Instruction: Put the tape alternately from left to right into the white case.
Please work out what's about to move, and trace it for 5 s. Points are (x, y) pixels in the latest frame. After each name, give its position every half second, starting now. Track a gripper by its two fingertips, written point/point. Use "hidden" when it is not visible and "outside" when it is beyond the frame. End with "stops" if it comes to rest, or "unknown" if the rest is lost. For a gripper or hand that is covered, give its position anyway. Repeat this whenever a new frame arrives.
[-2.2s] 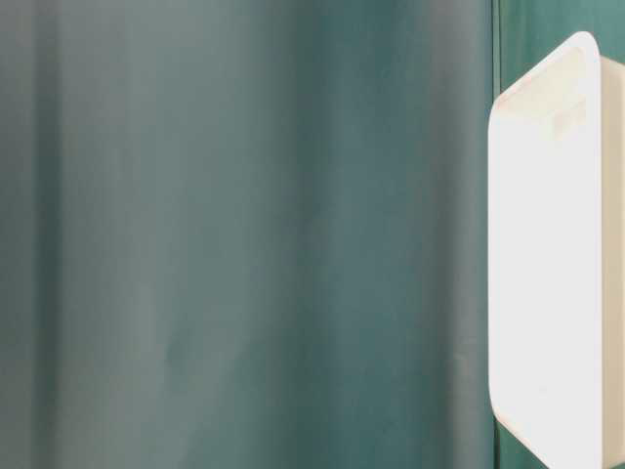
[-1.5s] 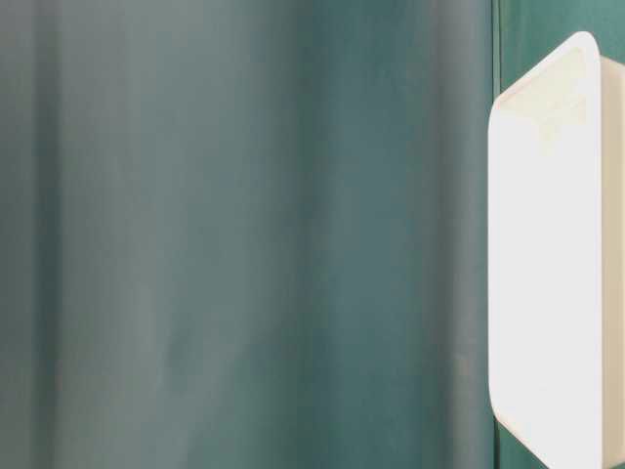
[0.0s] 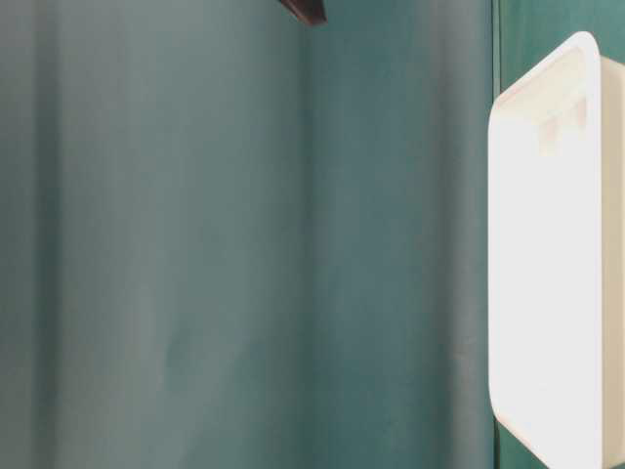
robot's left gripper: outside (405, 436)/outside (448, 419)/(471, 466) (451, 421)/(474, 467) (451, 421)/(474, 467) (449, 419)/(471, 464) (447, 417)/(468, 462) stops
robot's right gripper: outside/(321, 25) (412, 52)/(397, 84) (487, 129)/(457, 144) (493, 135)/(462, 149) (518, 110)/(482, 129) outside/(476, 46) outside outside outside outside outside

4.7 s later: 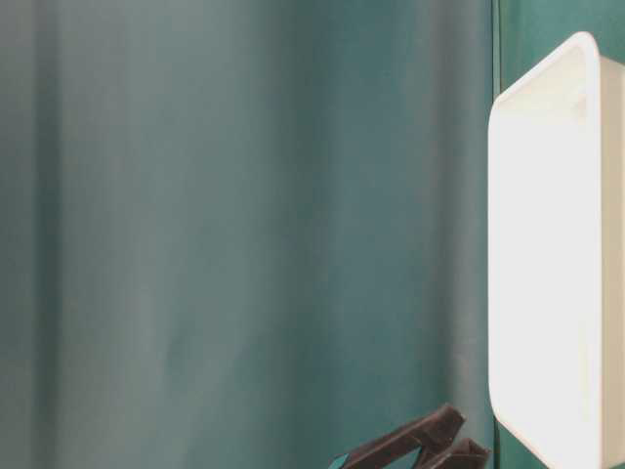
blue tape roll: hidden hidden hidden hidden hidden hidden (552, 36) (525, 120) (498, 204) (489, 235) (488, 237)
robot's right gripper: outside outside outside outside outside outside outside (513, 144)/(510, 143) (507, 234)/(503, 230) (496, 262)/(492, 257) (498, 260)/(495, 255)

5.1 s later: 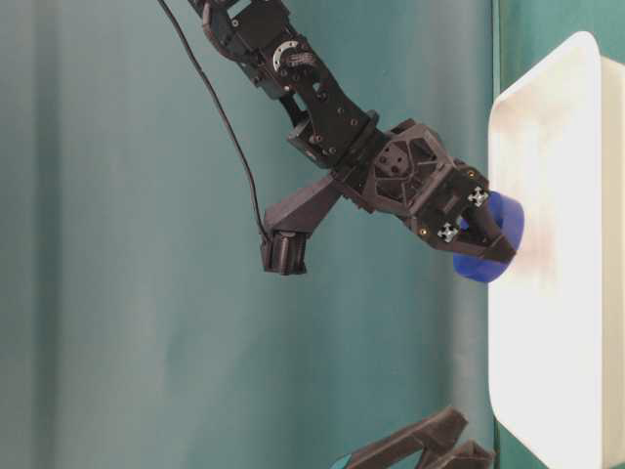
blue tape roll: (488, 236) (510, 240) (546, 245) stops
robot's left gripper: (447, 416)/(468, 461) (447, 416)/(468, 461) (449, 418)/(471, 463) (450, 418)/(472, 463) (450, 418)/(472, 464) (453, 421)/(476, 466) (453, 421)/(476, 466) (475, 440)/outside (619, 425)/outside outside outside
robot's right gripper: (498, 260)/(495, 255) (501, 264)/(492, 251) (511, 278)/(484, 240) (508, 274)/(480, 238) (528, 231)/(489, 217) (581, 124)/(527, 149) (590, 109)/(533, 139) stops

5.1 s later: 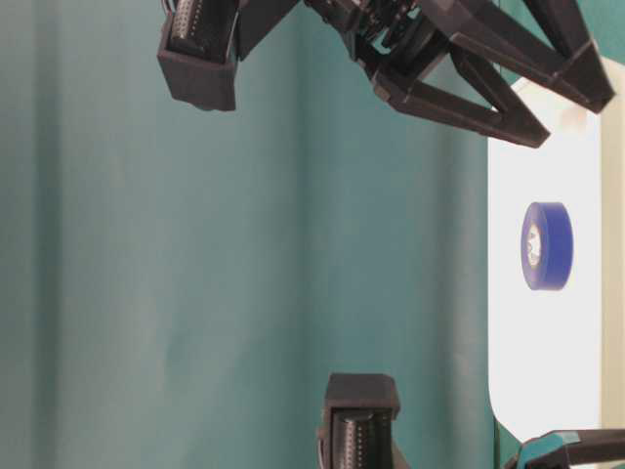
black tape roll: hidden hidden hidden hidden hidden hidden (536, 393) (552, 386) (567, 380) (580, 375) (580, 375)
robot's left gripper: outside outside outside outside (577, 439)/(592, 453) (500, 387)/(508, 390) (506, 390)/(514, 388) (504, 378)/(512, 376) (488, 377)/(523, 367) (489, 377)/(524, 367) (503, 361)/(547, 366)

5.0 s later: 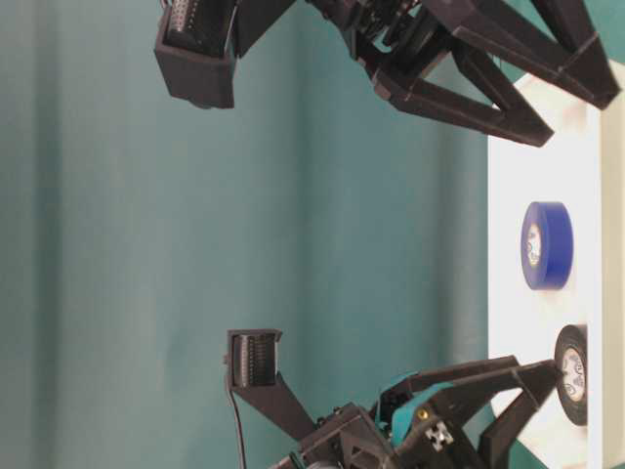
white tape roll: hidden hidden hidden hidden hidden hidden hidden hidden hidden (621, 159) (589, 152)
robot's left gripper: (503, 361)/(547, 366) (535, 368)/(596, 400) (571, 406)/outside (584, 419)/outside stops
robot's right gripper: (598, 103)/(539, 137) (597, 103)/(538, 137) (598, 102)/(538, 137) (600, 101)/(540, 137) outside/(603, 123) outside outside outside outside (609, 157)/(601, 160) (552, 166)/(546, 166)

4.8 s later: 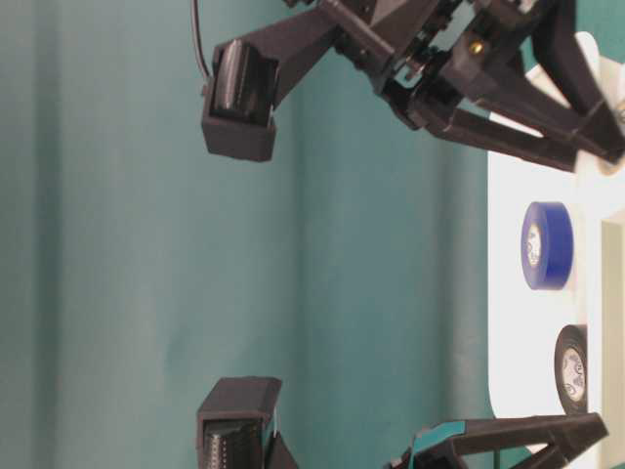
white tape roll: (613, 148) (559, 157) (542, 154) (526, 151) (516, 149) (550, 163) stops
robot's right gripper: (595, 160)/(588, 162) (520, 167)/(516, 165) (487, 150)/(483, 147) (493, 154)/(490, 151) (493, 155)/(490, 151) (503, 165)/(480, 143) (508, 169)/(476, 140) (502, 169)/(467, 149) (542, 145)/(490, 157) (610, 93)/(539, 131) (617, 85)/(548, 122)

